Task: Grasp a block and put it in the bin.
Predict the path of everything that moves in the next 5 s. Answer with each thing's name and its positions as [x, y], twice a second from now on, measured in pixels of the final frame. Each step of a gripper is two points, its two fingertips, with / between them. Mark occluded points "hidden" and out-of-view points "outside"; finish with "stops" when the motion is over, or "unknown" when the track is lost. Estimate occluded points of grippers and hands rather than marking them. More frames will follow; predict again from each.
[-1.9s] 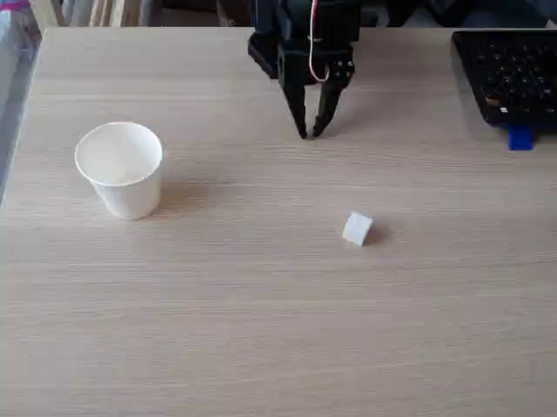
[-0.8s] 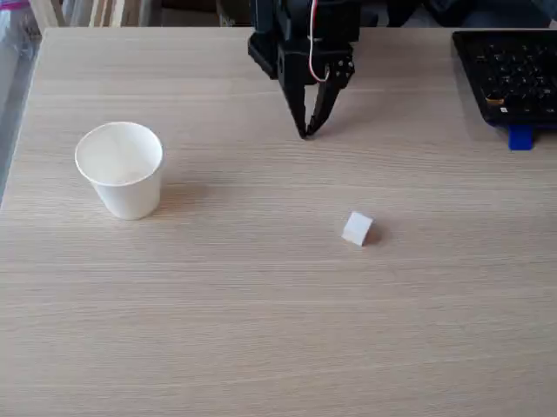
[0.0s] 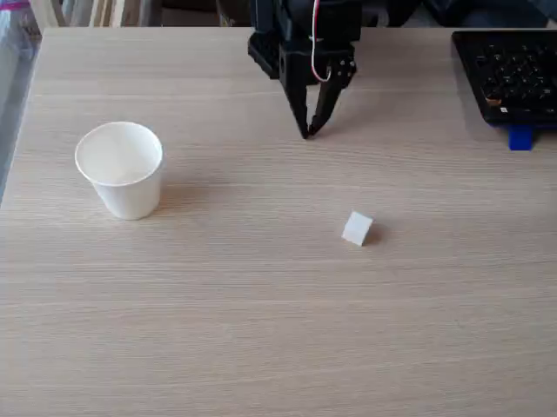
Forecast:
gripper: [308, 136]/[308, 136] [310, 131]/[310, 131] [314, 120]/[317, 120] [315, 119]/[335, 119] [322, 121]/[347, 124] [335, 132]/[360, 139] [336, 145]/[361, 155] [342, 159]/[369, 169] [355, 177]/[384, 189] [358, 199]/[388, 212] [350, 212]/[380, 227]

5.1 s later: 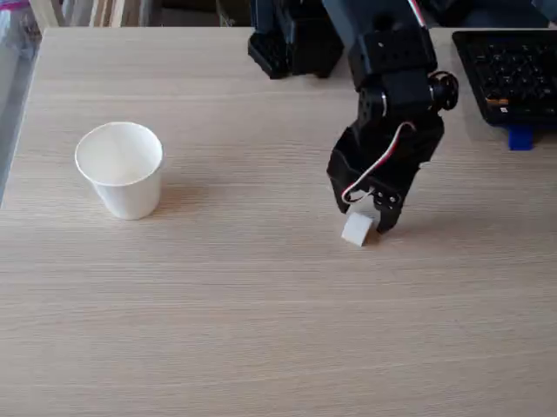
small white block: [358, 228] [359, 229] [359, 229] [354, 228] [353, 226] [345, 210] [319, 188] [275, 176] [223, 174] [176, 168] [138, 157]
gripper: [347, 214]/[377, 230] [350, 223]/[380, 239] [347, 227]/[377, 243] [343, 227]/[361, 236] [343, 226]/[358, 233] [334, 213]/[350, 219] [311, 189]/[328, 195] [265, 176]/[282, 181] [214, 177]/[230, 184] [170, 170]/[185, 178] [125, 155]/[139, 165]

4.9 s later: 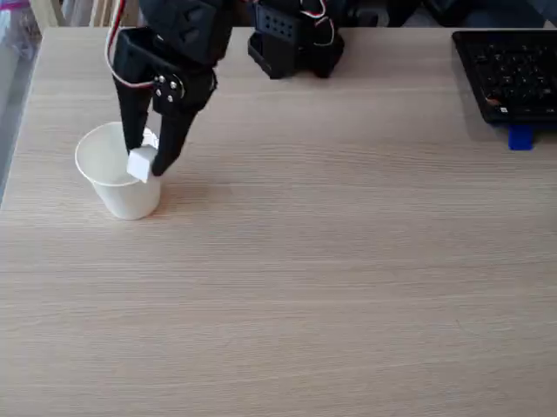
small white block: [144, 163] [124, 141] [122, 157] [120, 174] [119, 184] stops
gripper: [136, 163]/[150, 172] [119, 140]/[132, 150] [115, 135]/[127, 145] [112, 137]/[137, 157] [112, 138]/[140, 161] [154, 146]/[170, 155] [224, 133]/[224, 133] [290, 124]/[290, 124] [320, 124]/[320, 124] [318, 139]/[318, 139] [310, 145]/[310, 145]

